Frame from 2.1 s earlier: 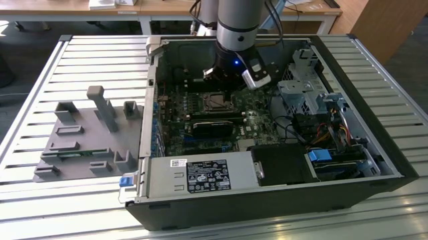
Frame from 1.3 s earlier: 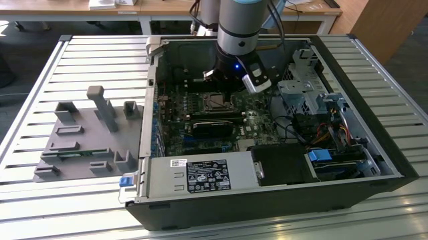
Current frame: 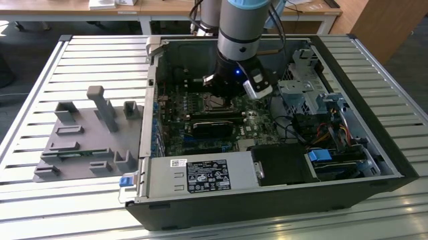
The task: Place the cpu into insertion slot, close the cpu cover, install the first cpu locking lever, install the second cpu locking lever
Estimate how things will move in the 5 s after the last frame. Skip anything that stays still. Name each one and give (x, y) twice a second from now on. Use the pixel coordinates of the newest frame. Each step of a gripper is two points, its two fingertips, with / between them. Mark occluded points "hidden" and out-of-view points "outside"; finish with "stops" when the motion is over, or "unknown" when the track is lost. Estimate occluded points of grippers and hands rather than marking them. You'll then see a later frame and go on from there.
gripper: (226, 112)/(226, 112) (224, 113)/(224, 113) (220, 113)/(219, 113) (216, 114)/(216, 114) (216, 114)/(216, 114) (216, 115)/(216, 115) (213, 115)/(212, 115) (212, 117)/(211, 117) (211, 119)/(211, 119) stops

